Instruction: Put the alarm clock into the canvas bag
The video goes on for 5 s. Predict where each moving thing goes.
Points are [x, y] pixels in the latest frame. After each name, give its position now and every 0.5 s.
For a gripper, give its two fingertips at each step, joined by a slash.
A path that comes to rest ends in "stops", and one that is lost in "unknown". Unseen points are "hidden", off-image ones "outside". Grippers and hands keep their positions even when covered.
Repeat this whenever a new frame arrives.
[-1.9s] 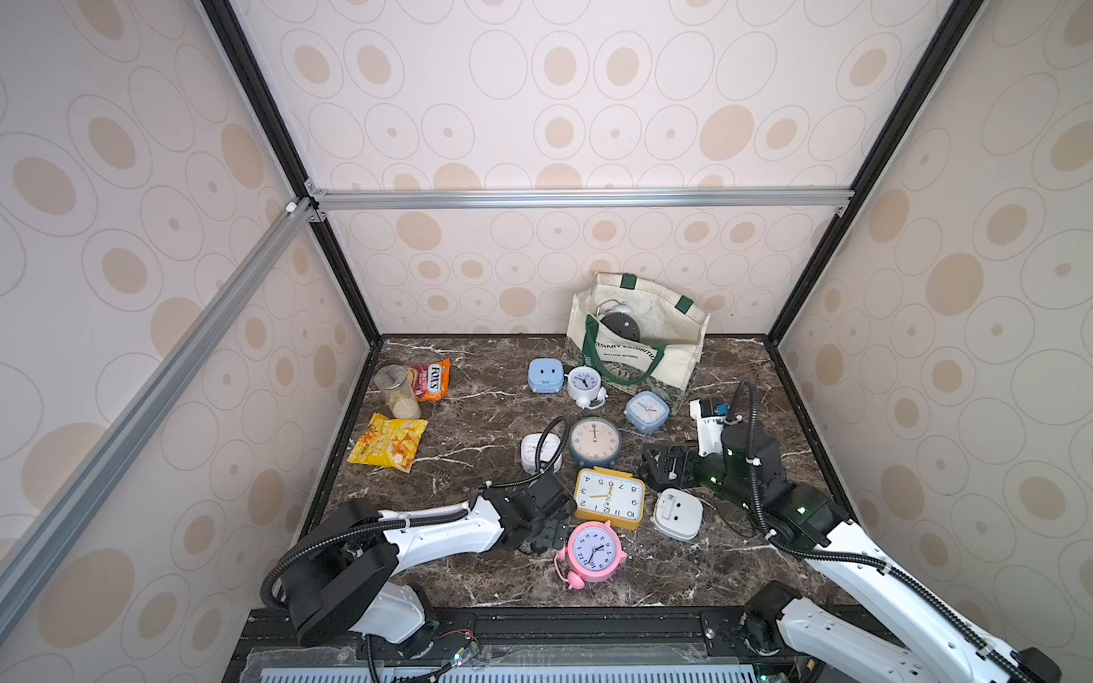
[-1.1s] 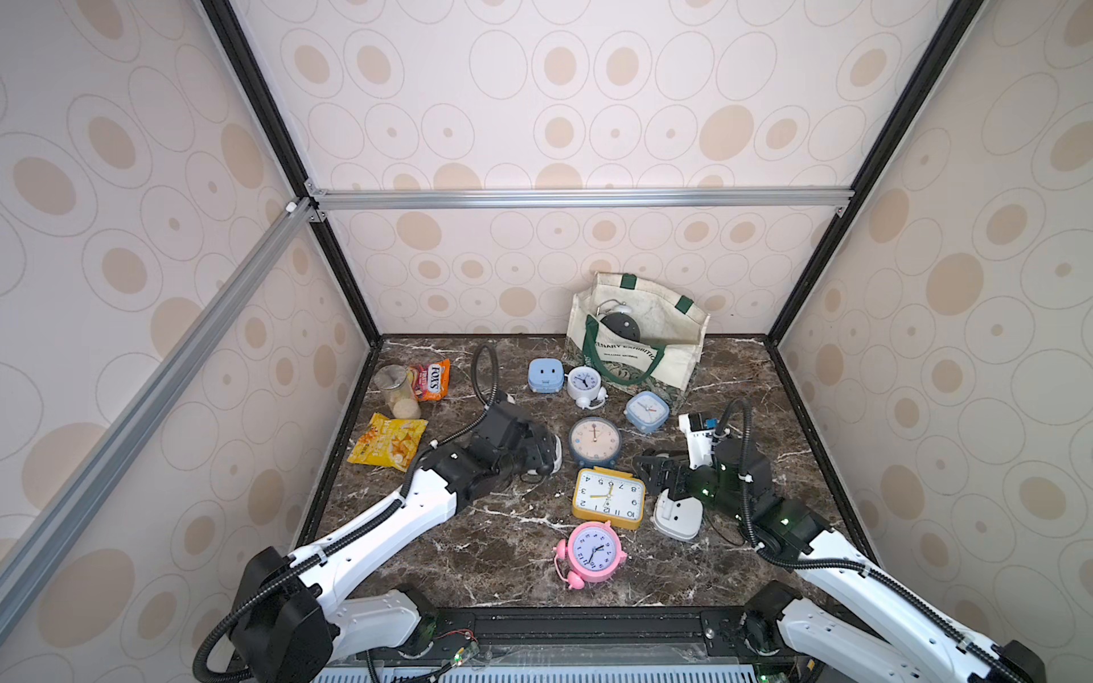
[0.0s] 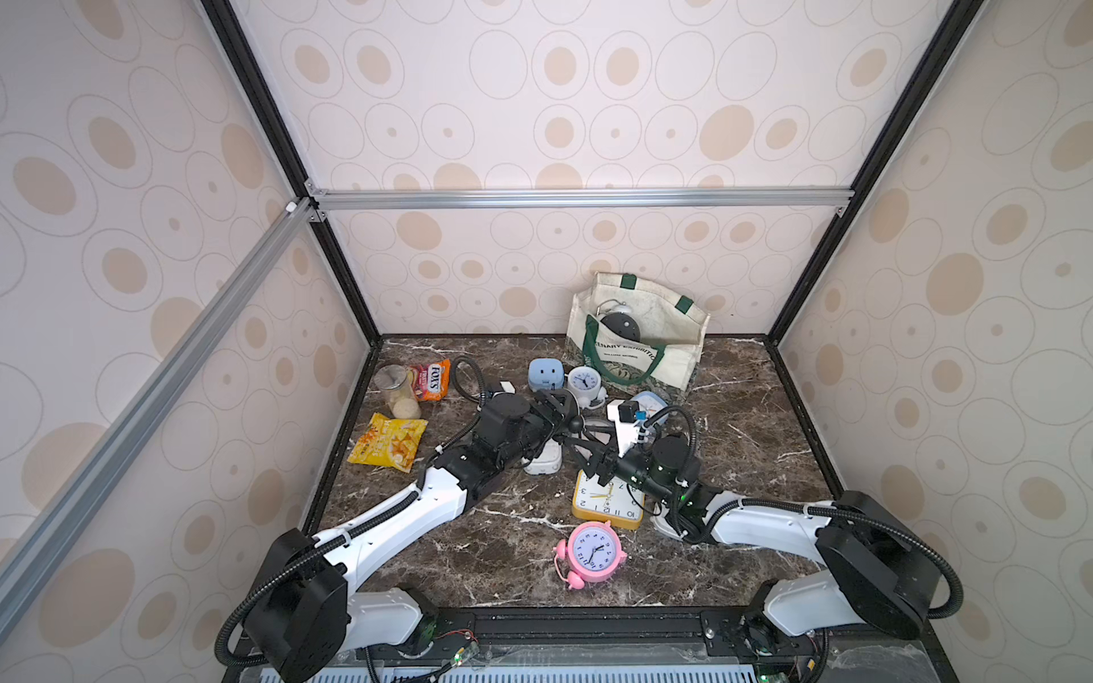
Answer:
black round alarm clock: [557, 412] [558, 410] [561, 408] [593, 373] [632, 315] [630, 326] stops
robot's left gripper: [550, 424]/[569, 396] [553, 423]/[571, 395] [553, 423]/[571, 395] [544, 406]/[572, 382] [498, 414]/[534, 399] [478, 426]/[516, 411] [489, 429]/[532, 422] [537, 492]/[579, 500] [540, 563]/[567, 572] [540, 561]/[568, 566] [541, 528]/[572, 528]
robot's right gripper: [566, 441]/[581, 430] [569, 439]/[578, 432] [569, 436]/[572, 434] [602, 414]/[605, 413] [646, 308]/[649, 308] [641, 325]/[644, 326] [634, 317]/[660, 328] [647, 376]/[677, 382] [651, 507]/[661, 506] [636, 541]/[644, 540] [629, 544]/[641, 543]

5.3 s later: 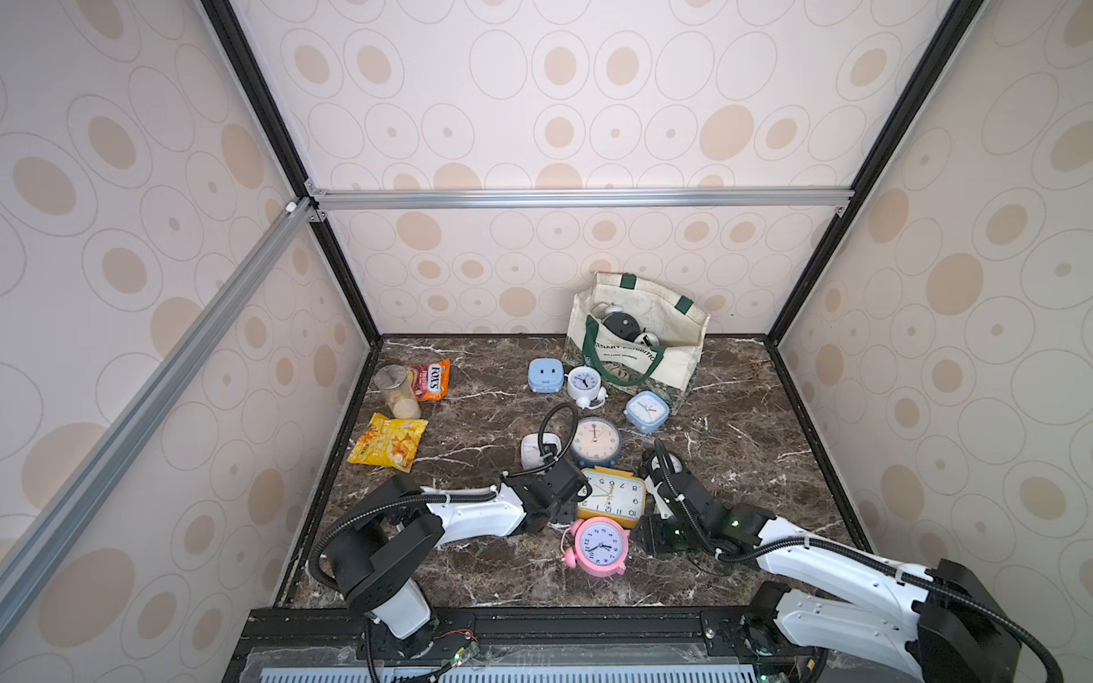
pink twin-bell alarm clock: [598, 546] [596, 548] [593, 549] [591, 553] [587, 552] [584, 545] [594, 518] [598, 506] stops
robot's left gripper: [541, 499]/[571, 500] [532, 482]/[574, 486] [509, 493]/[551, 495] [509, 491]/[550, 494] [507, 491]/[549, 493] [513, 487]/[551, 489] [548, 497]/[571, 499] [557, 486]/[572, 483] [563, 486]/[573, 483] stops
robot's right gripper: [632, 535]/[650, 534] [599, 540]/[630, 519] [592, 550]/[621, 527] [595, 577]/[623, 547] [595, 585]/[623, 552] [594, 576]/[617, 548] [597, 546]/[622, 520] stops

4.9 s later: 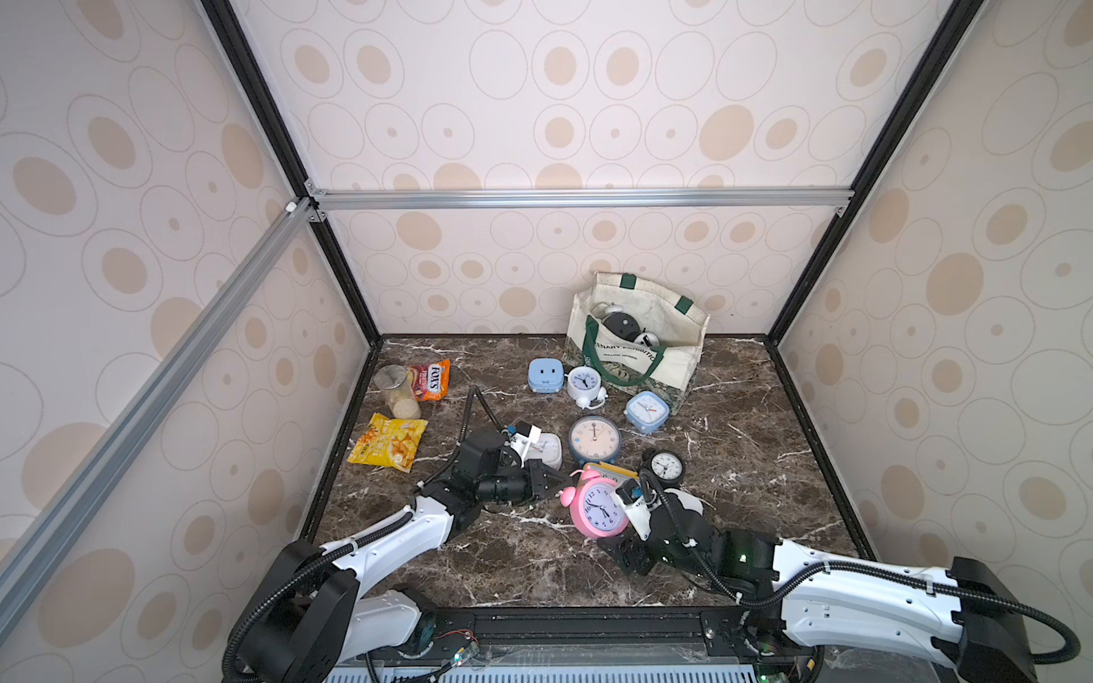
pink twin-bell alarm clock: [598, 504] [599, 495] [577, 461] [582, 457] [585, 454] [586, 450] [589, 448] [597, 439] [638, 327] hidden [640, 325]
robot's left gripper: [569, 483]/[571, 482] [568, 471]/[569, 470] [558, 445]/[560, 446] [570, 451]/[572, 453] [580, 457]/[583, 459] [585, 460]/[587, 462] [585, 462]/[588, 464] [575, 442]/[618, 477] [529, 427]/[580, 451] [512, 440]/[562, 459] [509, 452]/[558, 469]
robot's right gripper: [600, 540]/[625, 514] [598, 532]/[631, 502] [615, 519]/[652, 493] [599, 452]/[637, 447] [584, 446]/[609, 459] [584, 448]/[592, 456] [584, 453]/[587, 455] [601, 440]/[603, 442] [637, 313]/[639, 315] [620, 326]/[622, 328] [626, 293]/[639, 313]

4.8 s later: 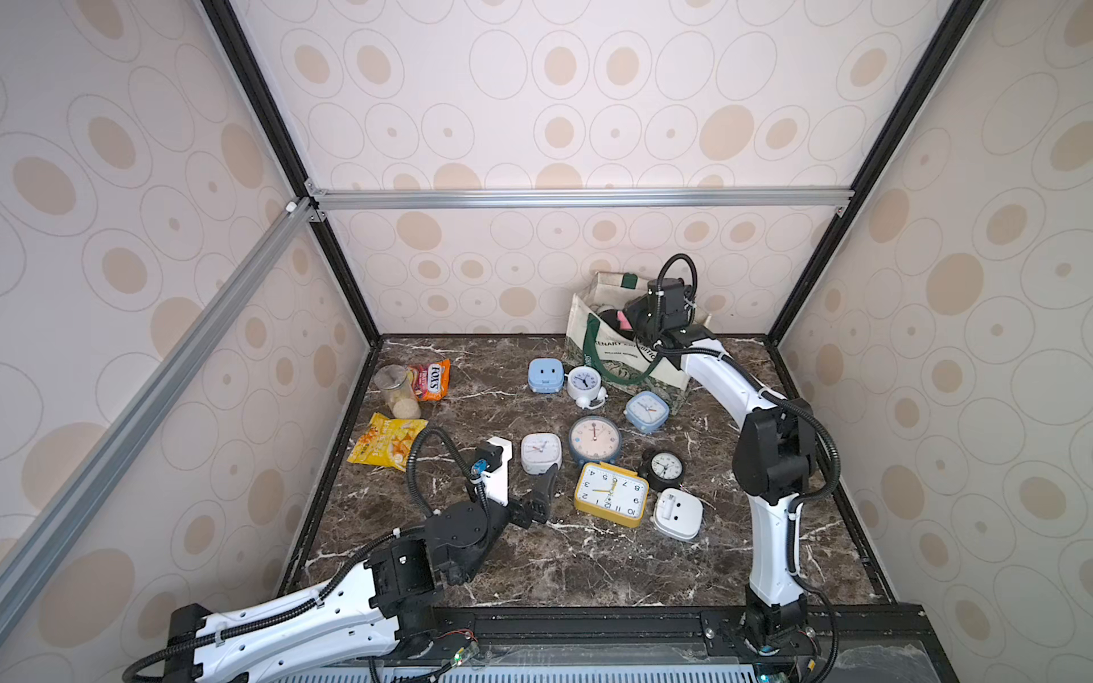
white square alarm clock: [541, 452] [541, 452] [541, 452] hidden hidden hidden [543, 456] [546, 449] [564, 457] [582, 466] [581, 465]
robot's left gripper: [506, 449]/[555, 465] [507, 456]/[555, 468] [519, 460]/[562, 467] [525, 453]/[567, 455] [517, 458]/[558, 459] [515, 460]/[555, 459] [516, 458]/[554, 457] [521, 447]/[560, 462] [561, 449]/[592, 484] stops
robot's right gripper: [627, 303]/[635, 317] [617, 288]/[640, 306] [614, 366]/[647, 372] [633, 431]/[667, 433] [627, 438]/[659, 440] [624, 444]/[654, 446] [624, 451]/[654, 453] [618, 445]/[646, 446] [598, 445]/[624, 444] [584, 457]/[602, 455] [586, 456]/[597, 455]

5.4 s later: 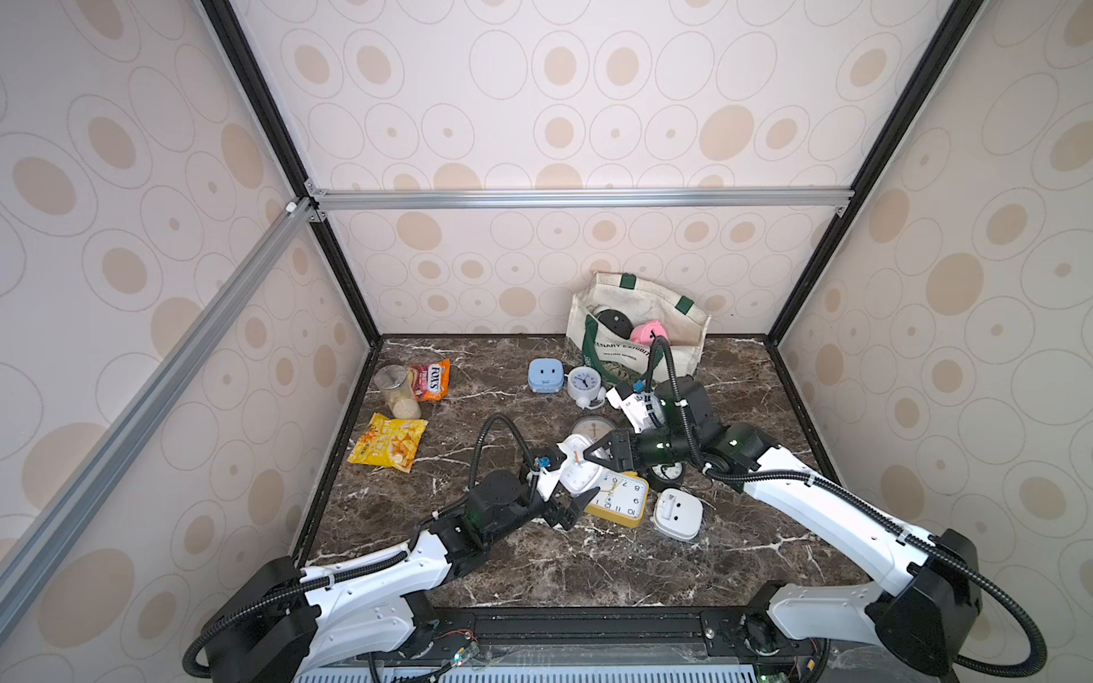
white square alarm clock: [581, 464] [617, 377] [634, 299] hidden [627, 323] stops
light blue square alarm clock: [545, 376] [545, 376] [545, 376] [545, 376] [545, 376] [545, 376] [545, 376] [545, 376] [542, 381] [540, 391] [553, 411]
robot's left gripper: [565, 452]/[598, 489] [551, 433]/[589, 464] [532, 442]/[571, 470] [515, 447]/[556, 466] [520, 435]/[564, 447] [531, 387]/[572, 386] [530, 369]/[566, 366] [524, 375]/[559, 373] [520, 372]/[552, 369] [514, 391]/[548, 390] [538, 412]/[572, 431]
robot's right gripper: [585, 455]/[597, 454] [622, 371]/[636, 374] [629, 293]/[646, 297] [638, 290]/[655, 293] [625, 311]/[658, 315] [623, 324]/[669, 325] [640, 370]/[685, 369] [634, 383]/[676, 382] [632, 388]/[674, 387] [630, 399]/[671, 398] [603, 396]/[635, 394]

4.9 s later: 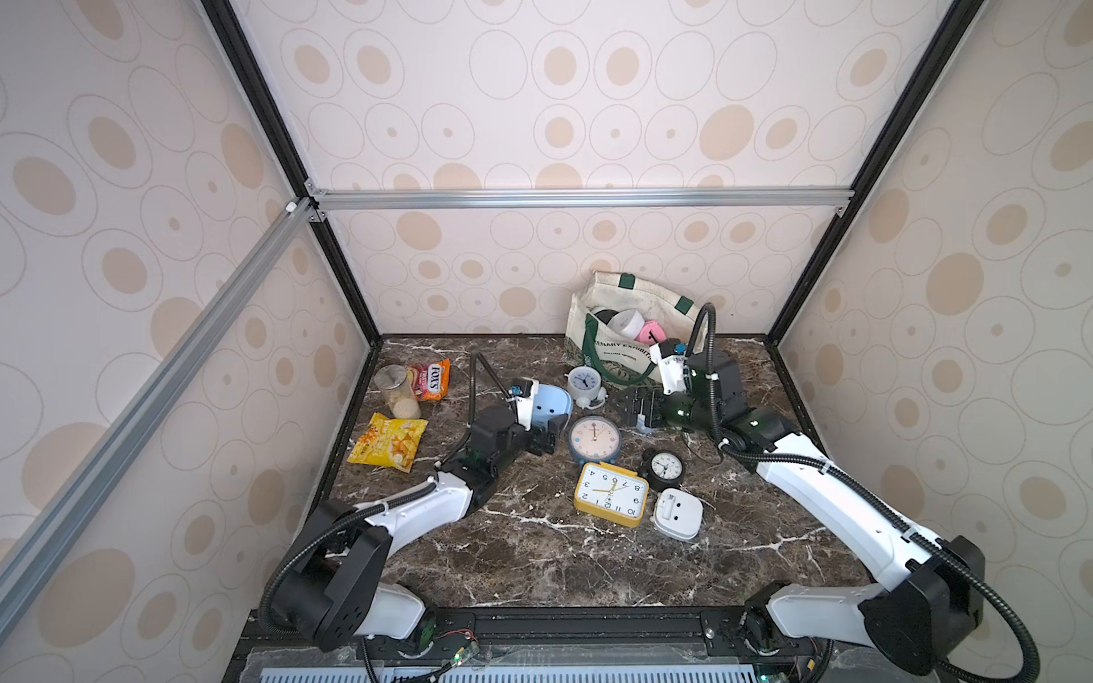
light blue square alarm clock: [548, 406] [572, 429] [576, 430] [577, 430] [584, 422] [644, 290] hidden hidden hidden [664, 335] [664, 335]
robot's left gripper: [529, 404]/[565, 416] [558, 420]/[589, 449] [563, 421]/[592, 452] [563, 421]/[593, 451] [562, 407]/[597, 437] [517, 396]/[562, 411] [498, 405]/[544, 418] [500, 411]/[545, 425] [511, 411]/[555, 426] [542, 423]/[582, 438] [526, 441]/[566, 444]
robot's right gripper: [609, 399]/[644, 397] [587, 422]/[612, 420] [577, 427]/[593, 424] [580, 427]/[591, 425] [588, 418]/[600, 416] [636, 303]/[657, 296] [623, 309]/[637, 299] [639, 314]/[659, 303] [636, 304]/[671, 290] [633, 365]/[681, 352] [605, 446]/[644, 441]

